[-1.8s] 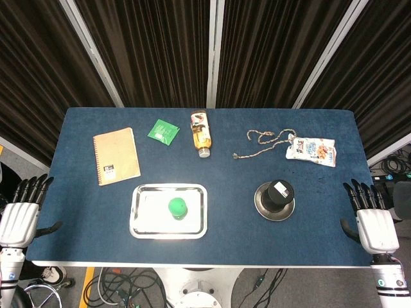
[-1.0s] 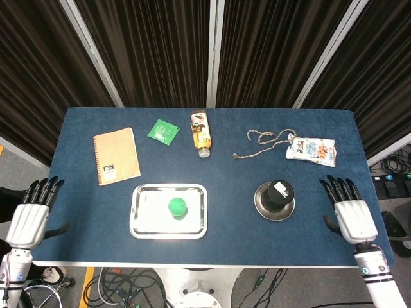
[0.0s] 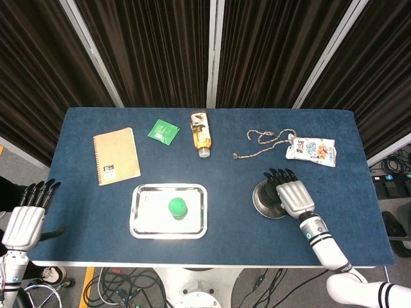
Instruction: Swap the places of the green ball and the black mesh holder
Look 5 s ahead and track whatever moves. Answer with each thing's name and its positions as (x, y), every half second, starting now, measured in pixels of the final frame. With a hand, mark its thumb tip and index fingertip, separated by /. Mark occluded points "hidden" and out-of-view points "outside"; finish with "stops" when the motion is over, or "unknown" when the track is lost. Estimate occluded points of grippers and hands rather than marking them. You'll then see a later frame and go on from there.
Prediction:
black mesh holder: (276, 194) (275, 191) (262, 187) (246, 182) (230, 181) stops
left robot hand: (66, 228)/(60, 183) (65, 229)/(60, 184) (65, 229)/(60, 183) (64, 229)/(59, 183) (61, 230)/(56, 184) (62, 229)/(57, 184) (79, 224)/(80, 179) (121, 219)/(135, 178) (169, 226)/(192, 191) (178, 222)/(200, 193) (179, 224)/(197, 200)
right robot hand: (274, 204)/(264, 173) (272, 203)/(262, 172) (261, 199)/(249, 168) (247, 195)/(233, 165) (230, 193)/(215, 165) (230, 194)/(214, 165) (261, 194)/(250, 159) (324, 193)/(327, 152) (359, 198)/(370, 157) (365, 193)/(379, 153) (365, 194)/(379, 153)

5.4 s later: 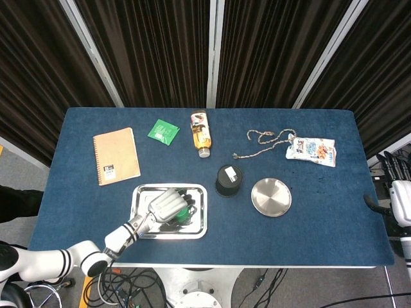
green ball: (180, 210) (181, 211) (199, 216) (225, 222) (227, 223) (227, 225) (231, 229) (234, 224) (233, 220) stops
left robot hand: (179, 224)/(195, 203) (180, 224)/(194, 206) (198, 229)/(214, 216) (223, 234)/(240, 226) (226, 235)/(242, 228) (225, 237)/(241, 231) (230, 240)/(246, 235) (233, 235)/(250, 230) (232, 232)/(251, 226) (225, 228)/(244, 220) (212, 222)/(232, 210)
right robot hand: (364, 196)/(377, 155) (363, 194)/(376, 155) (369, 191)/(383, 152) (382, 188)/(398, 148) (392, 186)/(407, 143) (386, 184)/(401, 140) (371, 181)/(385, 137) (366, 180)/(380, 135) (367, 179)/(382, 133) (368, 176)/(385, 132) (372, 174)/(391, 129)

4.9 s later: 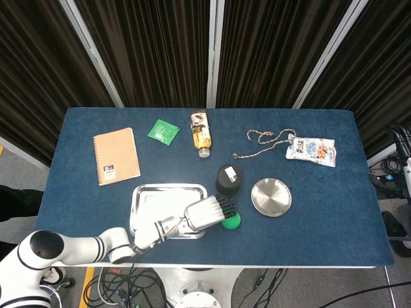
black mesh holder: (229, 181) (229, 181) (229, 181) (229, 181) (229, 181) (225, 182) (210, 168) (172, 179) (167, 198) (168, 203) (168, 203)
left robot hand: (217, 224)/(236, 214) (193, 212)/(216, 196) (207, 198)/(230, 166) (221, 196)/(249, 162) (220, 195)/(243, 163) (218, 194)/(236, 169) (201, 181)/(220, 153) (162, 191)/(181, 164) (157, 210)/(175, 183) (158, 217)/(177, 180) (135, 219)/(144, 177)
right robot hand: (370, 174)/(389, 129) (379, 175)/(402, 130) (383, 164)/(408, 125) (384, 168)/(409, 127) (384, 170)/(408, 126) (370, 164)/(393, 117) (370, 175)/(390, 130) (343, 195)/(349, 152) (333, 207)/(335, 165) (326, 208)/(327, 167) (310, 215)/(303, 176)

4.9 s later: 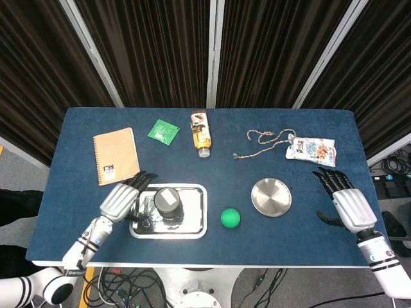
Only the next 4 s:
green ball: (230, 218) (230, 218) (230, 218) (230, 218) (230, 219) (250, 202) (271, 195) (274, 197) (273, 200)
left robot hand: (146, 218)/(158, 176) (89, 223)/(89, 180) (82, 228)/(79, 184) (73, 230)/(70, 187) (73, 230)/(69, 187) (73, 229)/(69, 186) (73, 229)/(69, 187) (73, 229)/(68, 186) (69, 230)/(62, 186)
right robot hand: (317, 212)/(313, 172) (280, 225)/(263, 191) (252, 232)/(232, 202) (236, 231)/(216, 205) (233, 230)/(219, 212) (253, 214)/(239, 194) (273, 207)/(263, 186) (276, 209)/(265, 183) (290, 209)/(282, 174)

